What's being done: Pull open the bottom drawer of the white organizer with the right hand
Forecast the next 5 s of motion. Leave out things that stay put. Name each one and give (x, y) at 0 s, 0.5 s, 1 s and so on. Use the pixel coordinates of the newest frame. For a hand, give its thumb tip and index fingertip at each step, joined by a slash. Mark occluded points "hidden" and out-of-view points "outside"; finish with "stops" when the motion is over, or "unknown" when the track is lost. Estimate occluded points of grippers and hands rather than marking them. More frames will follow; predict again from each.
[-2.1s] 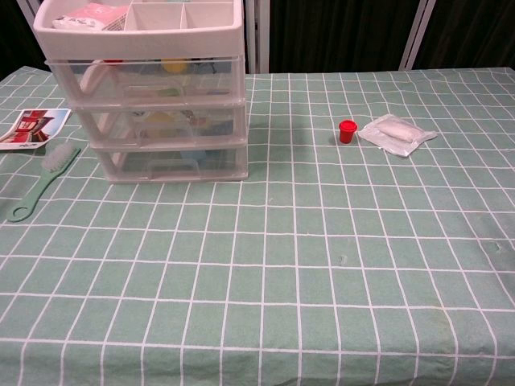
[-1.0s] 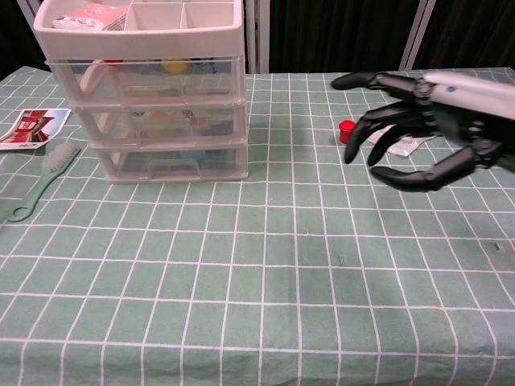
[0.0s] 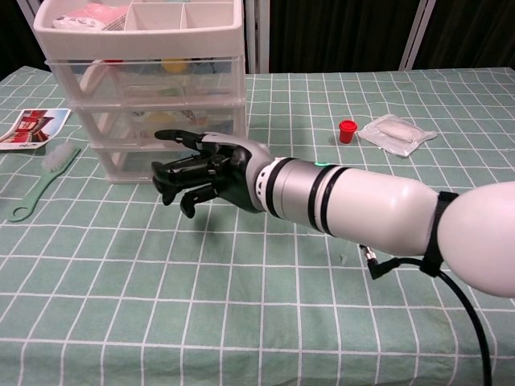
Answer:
white drawer organizer: (151, 87) (149, 86) (146, 84) (145, 96) stops
clear plastic drawer: (163, 119) (161, 118) (156, 117) (157, 133) (157, 135) (157, 135) (157, 135) (157, 135) (158, 141) (162, 163) (170, 177)
white die: (138, 113) (136, 112) (132, 110) (127, 125) (126, 127) (126, 127) (126, 127) (126, 127) (126, 134) (125, 159) (128, 179)
right robot hand: (191, 216)/(154, 134) (175, 214)/(139, 136) (169, 211)/(130, 138) (191, 231)/(138, 152) (206, 257)/(142, 171) (270, 200)/(160, 128) (274, 184)/(172, 117) (269, 182)/(168, 126) (277, 171)/(171, 145) (304, 197)/(182, 177) (307, 202)/(188, 176)

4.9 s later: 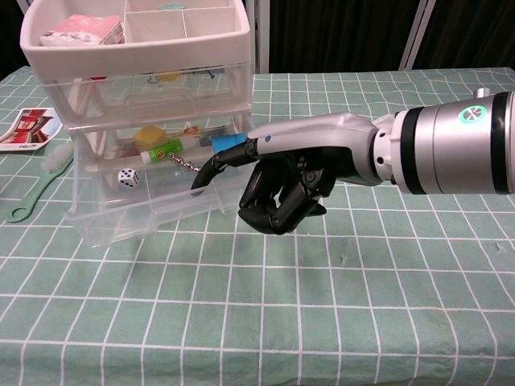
white die: (128, 179) (128, 179) (128, 179) (128, 179) (128, 179) (128, 179) (133, 180) (123, 153) (256, 146) (280, 240) (249, 297)
right robot hand: (324, 211)/(193, 194) (237, 165)/(169, 106) (177, 168)/(132, 140) (153, 180)/(113, 163) (149, 186)/(105, 170) (144, 182)/(107, 172) (139, 182)/(124, 177) (131, 156)/(114, 149) (267, 151)/(245, 140) (292, 233)/(260, 220) (305, 220)/(247, 184)

